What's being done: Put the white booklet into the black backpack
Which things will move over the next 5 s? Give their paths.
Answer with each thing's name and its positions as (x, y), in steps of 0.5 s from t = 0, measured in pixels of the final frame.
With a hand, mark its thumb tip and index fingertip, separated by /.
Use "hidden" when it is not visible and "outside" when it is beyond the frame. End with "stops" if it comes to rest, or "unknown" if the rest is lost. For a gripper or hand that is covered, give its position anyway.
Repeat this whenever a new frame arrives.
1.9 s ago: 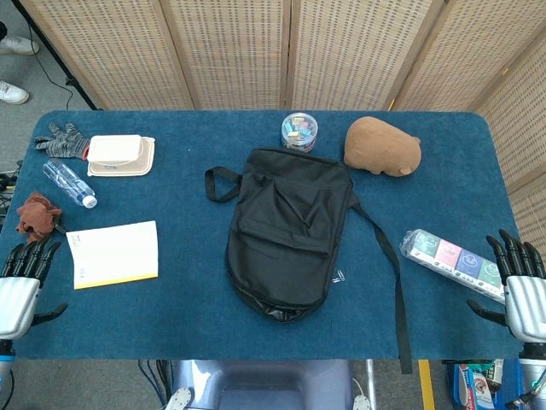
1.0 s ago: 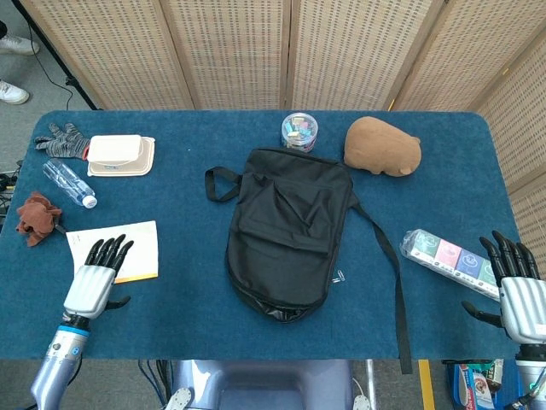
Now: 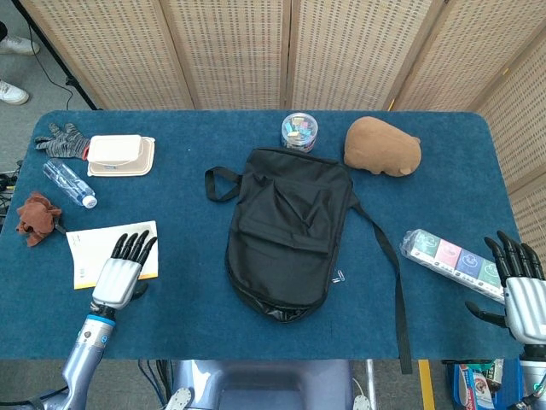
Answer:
white booklet: (113, 255) (113, 255) (109, 251) (108, 251) (109, 249) (109, 245) (106, 229) (113, 208) (124, 192) stops
left robot hand: (147, 284)/(156, 237) (154, 278)/(162, 237) (148, 267)/(157, 235) (140, 264)/(147, 233) (132, 258)/(139, 231) (128, 249)/(132, 238) (122, 233)/(127, 221) (128, 218)/(135, 206) (141, 211)/(150, 198) (139, 212)/(147, 199) (136, 213)/(143, 200)
right robot hand: (466, 302)/(485, 237) (468, 302)/(490, 237) (472, 302)/(494, 237) (469, 302)/(491, 237) (466, 303)/(487, 238) (461, 303)/(477, 238) (435, 304)/(440, 239) (398, 302)/(391, 240) (350, 299)/(336, 246) (312, 300)/(294, 257) (286, 299)/(267, 265)

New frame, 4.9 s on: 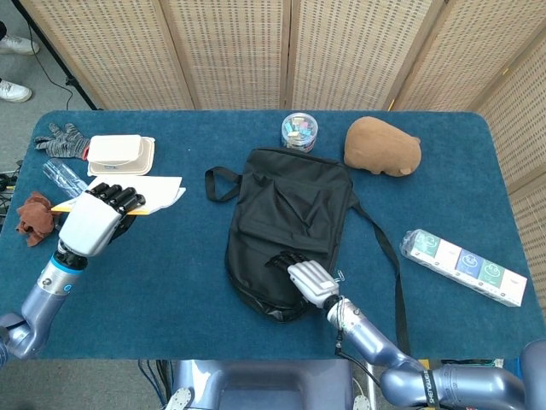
white booklet: (122, 195) (120, 196) (120, 199) (126, 208) (146, 233) (178, 274) (225, 298) (264, 299) (279, 297) (281, 291) (275, 281)
left robot hand: (136, 213)/(143, 200) (135, 214)/(142, 202) (134, 217)/(141, 205) (137, 228)/(145, 216) (148, 258)/(159, 246) (165, 300)/(183, 291) (208, 319)/(227, 320) (252, 319)/(270, 323) (270, 316)/(288, 321) (280, 311)/(298, 318) (278, 301)/(295, 308)
right robot hand: (286, 301)/(265, 265) (285, 293)/(272, 267) (285, 286)/(277, 269) (288, 277)/(280, 262) (293, 258)/(285, 240) (302, 237)/(294, 217) (302, 237)/(291, 216) (296, 244)/(284, 220) (277, 255)/(264, 231) (268, 259)/(254, 235) (269, 257)/(255, 233)

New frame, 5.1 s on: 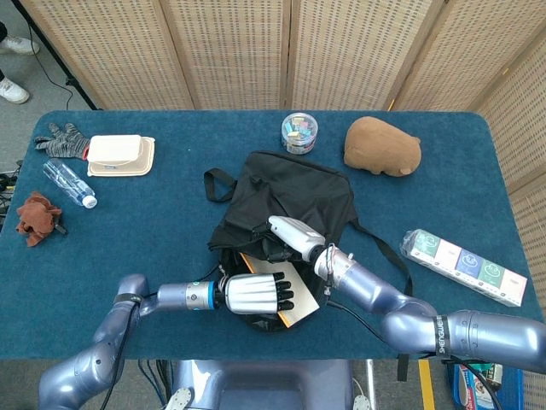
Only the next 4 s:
white booklet: (273, 279) (272, 264) (271, 248) (272, 242) (270, 244) (270, 245) (270, 245) hidden hidden
left robot hand: (277, 299)/(293, 306) (277, 285)/(292, 291) (274, 272)/(288, 277) (271, 267)/(288, 271) (275, 267)/(300, 271) (253, 280)/(276, 280) (213, 261)/(237, 245) (177, 227)/(192, 194) (144, 212)/(147, 162)
right robot hand: (270, 256)/(255, 232) (272, 261)/(257, 239) (271, 276)/(255, 254) (271, 278)/(254, 255) (278, 256)/(262, 235) (286, 245)/(270, 224) (291, 257)/(277, 236) (289, 288)/(264, 243) (310, 285)/(294, 219)

